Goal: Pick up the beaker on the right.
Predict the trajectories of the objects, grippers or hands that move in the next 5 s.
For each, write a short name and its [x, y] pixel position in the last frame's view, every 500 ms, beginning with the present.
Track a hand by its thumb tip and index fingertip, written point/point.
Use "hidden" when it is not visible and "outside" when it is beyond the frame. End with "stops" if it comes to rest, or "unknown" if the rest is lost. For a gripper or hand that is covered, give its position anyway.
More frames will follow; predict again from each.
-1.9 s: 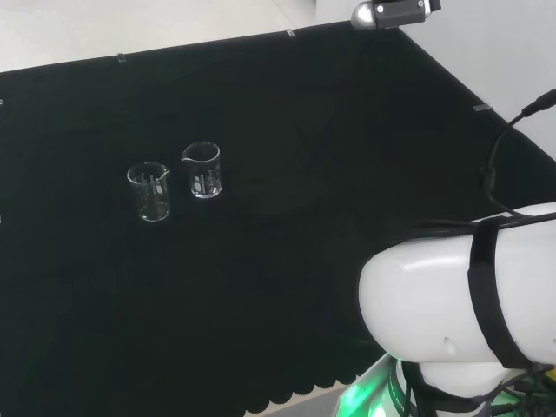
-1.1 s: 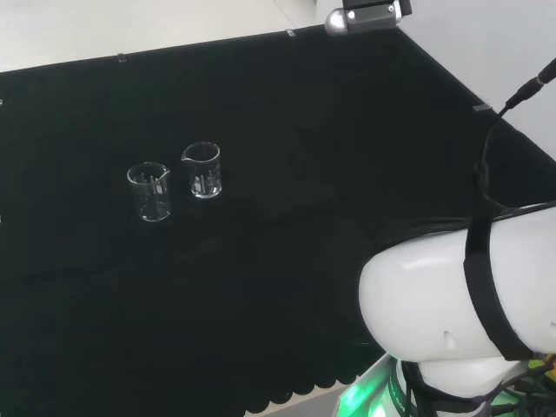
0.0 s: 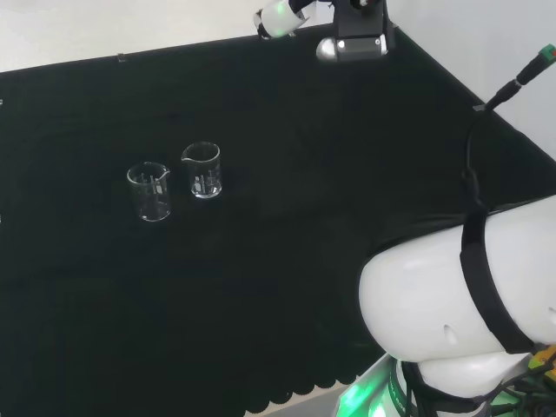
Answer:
black and white robot hand: [255, 17]/[276, 0] [254, 40]/[271, 0] [250, 61]/[263, 15] [245, 72]/[257, 29] [241, 83]/[251, 44] [234, 102]/[238, 67] [228, 117]/[228, 83] [223, 129]/[219, 96] [219, 141]/[211, 109] [215, 150]/[204, 118] [210, 155]/[199, 123]

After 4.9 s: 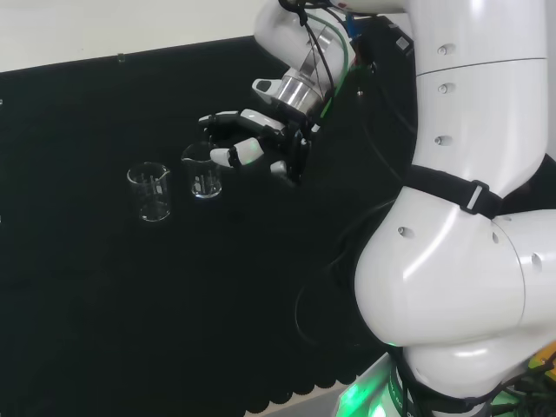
black and white robot hand: [211, 155]/[200, 123] [208, 159]/[195, 126] [205, 163]/[192, 130] [201, 166]/[189, 133] [199, 169]/[186, 136] [199, 169]/[184, 136] [199, 171]/[184, 137] [200, 175]/[186, 140] [200, 176]/[185, 141] stops

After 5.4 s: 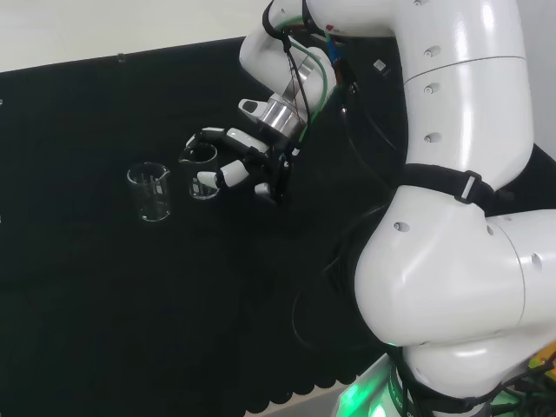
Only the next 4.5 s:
clear glass beaker: [202, 171] [202, 171] [202, 171] [202, 172] [203, 171] [205, 168] [207, 165] [210, 162] [209, 158] [208, 154]
black and white robot hand: [198, 176]/[186, 147] [198, 178]/[185, 148] [197, 179]/[184, 150] [196, 179]/[184, 154] [196, 178]/[186, 156] [198, 176]/[192, 153] [200, 174]/[197, 150] [206, 174]/[199, 148] [206, 169]/[197, 142] [205, 167]/[195, 139]

